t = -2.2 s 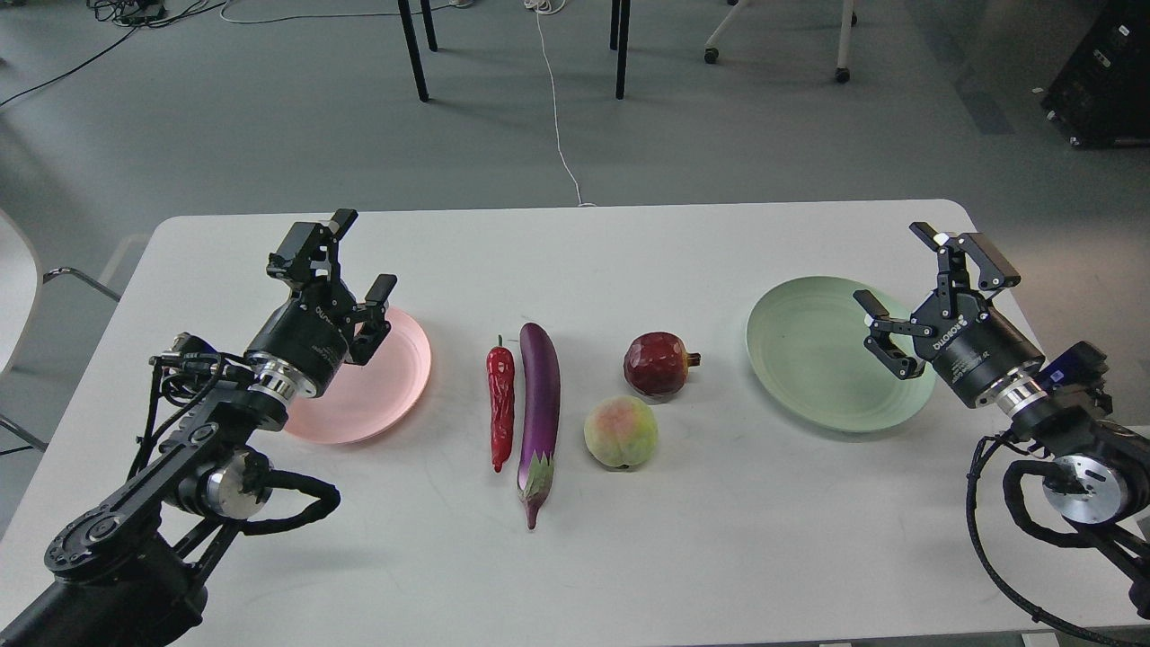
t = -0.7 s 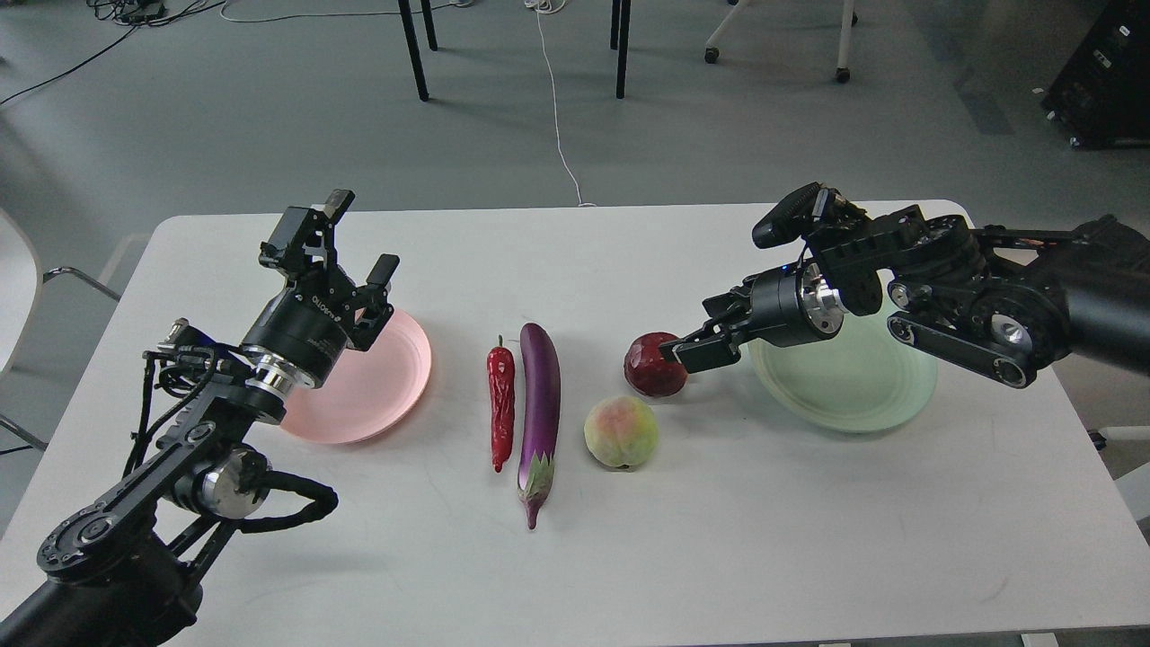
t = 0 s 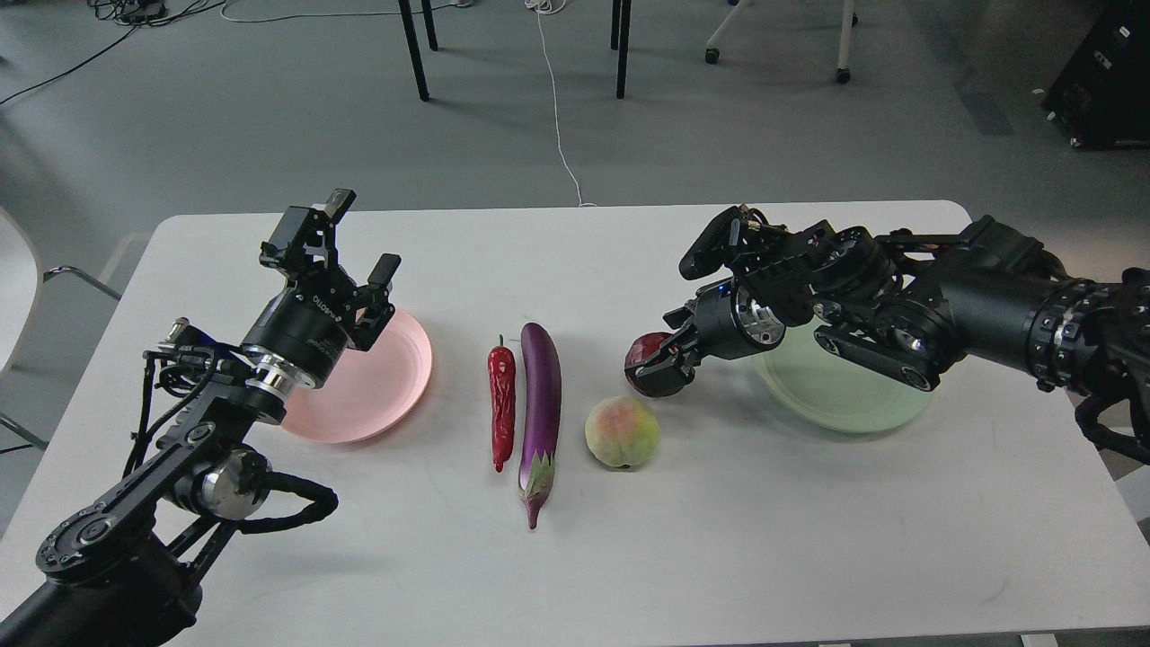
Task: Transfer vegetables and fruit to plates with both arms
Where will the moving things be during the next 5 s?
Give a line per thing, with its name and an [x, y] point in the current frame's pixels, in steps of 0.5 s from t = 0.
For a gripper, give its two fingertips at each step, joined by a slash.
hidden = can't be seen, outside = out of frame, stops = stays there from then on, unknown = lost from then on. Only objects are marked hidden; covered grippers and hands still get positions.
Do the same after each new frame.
dark red pomegranate: [658, 363] [722, 343] [810, 315] [879, 294] [874, 303] [870, 311] [870, 311] hidden hidden [870, 311] [870, 311]
green-pink peach: [622, 433] [622, 433] [622, 433] [622, 433] [622, 433] [622, 433] [622, 433] [622, 433] [644, 404] [703, 329] [838, 332]
robot's right gripper: [633, 375]/[668, 329] [646, 361]/[663, 339] [769, 252]/[791, 230] [865, 300]/[893, 275] [845, 322]/[892, 279] [714, 272]/[757, 226] [617, 422]/[646, 366] [602, 441]/[627, 383] [591, 449]/[605, 414] [672, 332]/[689, 304] [815, 333]/[841, 305]

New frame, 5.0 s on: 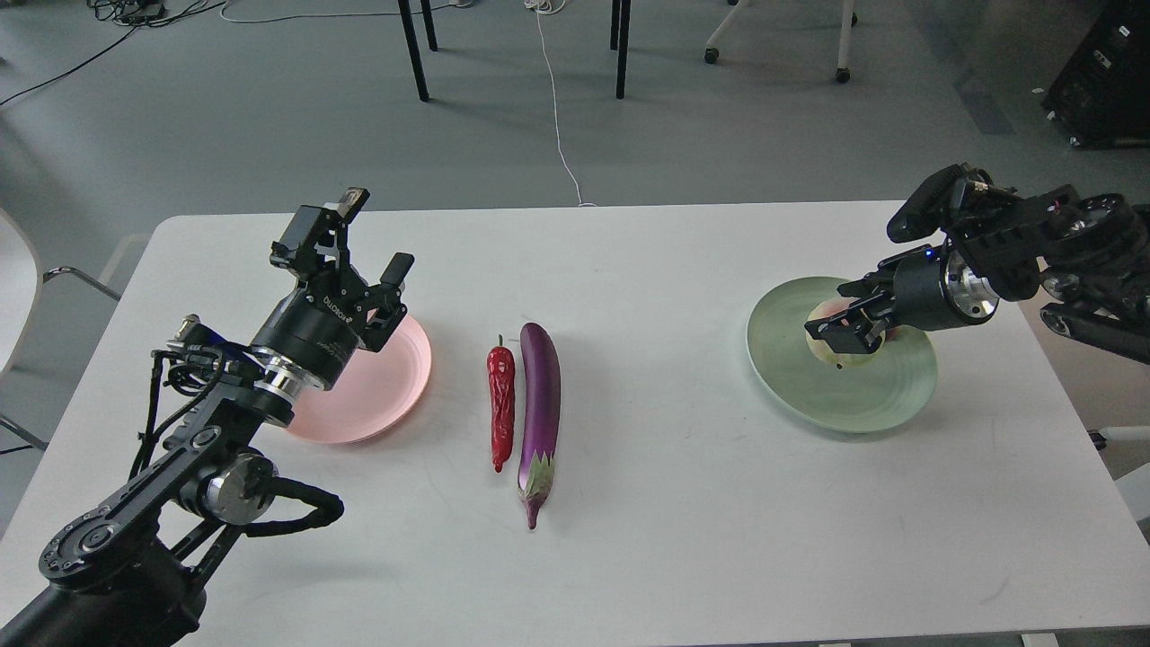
green-pink peach: [841, 332] [845, 356] stops
purple eggplant: [539, 421] [539, 421] [539, 421] [539, 421] [539, 421] [539, 421] [539, 421] [540, 421] [546, 417] [508, 375] [397, 341]
red chili pepper: [501, 403] [501, 403] [501, 403] [501, 403] [501, 403] [501, 403] [501, 403] [503, 404] [511, 411] [517, 416] [523, 417]
robot's left gripper: [367, 195]/[414, 255] [366, 194]/[411, 254] [419, 214]/[443, 272] [557, 363]/[507, 340] [560, 382]/[503, 359] [593, 390]/[532, 367] [581, 411]/[521, 387] [569, 416]/[517, 396] [557, 410]/[540, 404] [572, 363]/[555, 360] [379, 334]/[361, 329]
robot's right gripper: [816, 335]/[842, 306] [807, 330]/[853, 289] [822, 127]/[812, 195] [912, 192]/[863, 257] [915, 189]/[865, 255] stops

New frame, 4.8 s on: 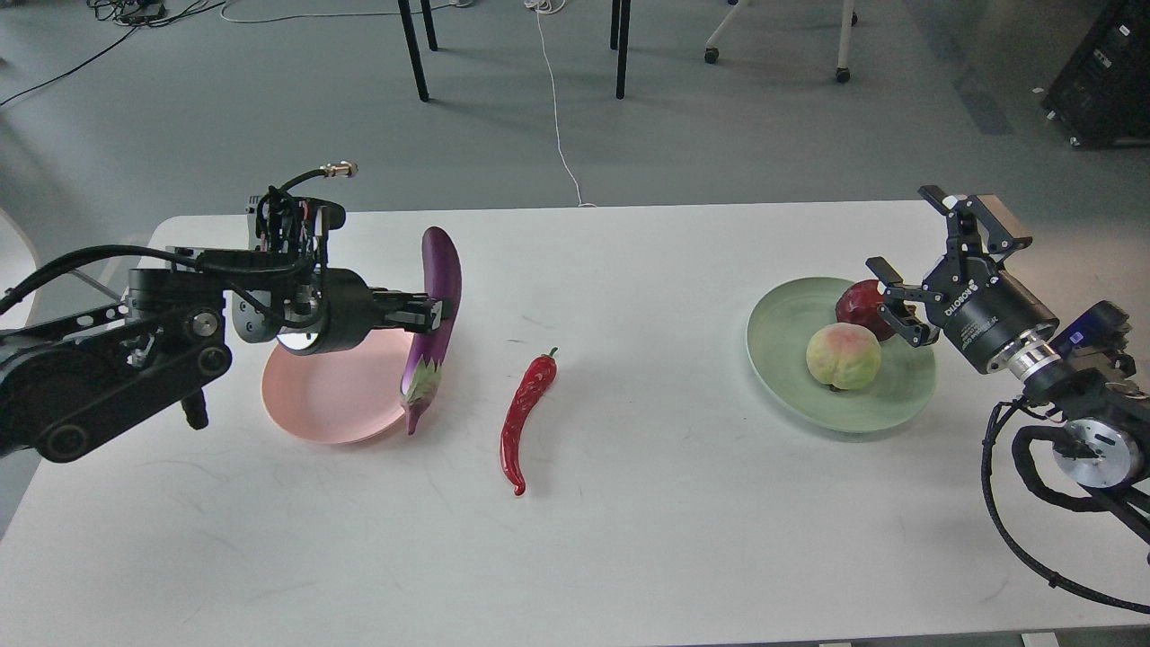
purple eggplant: [433, 327] [338, 363] stops
red chili pepper: [523, 417] [523, 417] [523, 417] [523, 417] [523, 417] [523, 417] [502, 395] [419, 358] [378, 372] stops
robot's left gripper: [458, 318]/[440, 315] [353, 358]/[330, 349] [356, 356]/[295, 335] [526, 344]/[470, 316] [535, 421]/[479, 395] [529, 417]/[503, 405] [524, 418]/[510, 412] [423, 363]/[407, 358] [409, 372]/[348, 355] [480, 214]/[457, 265] unknown

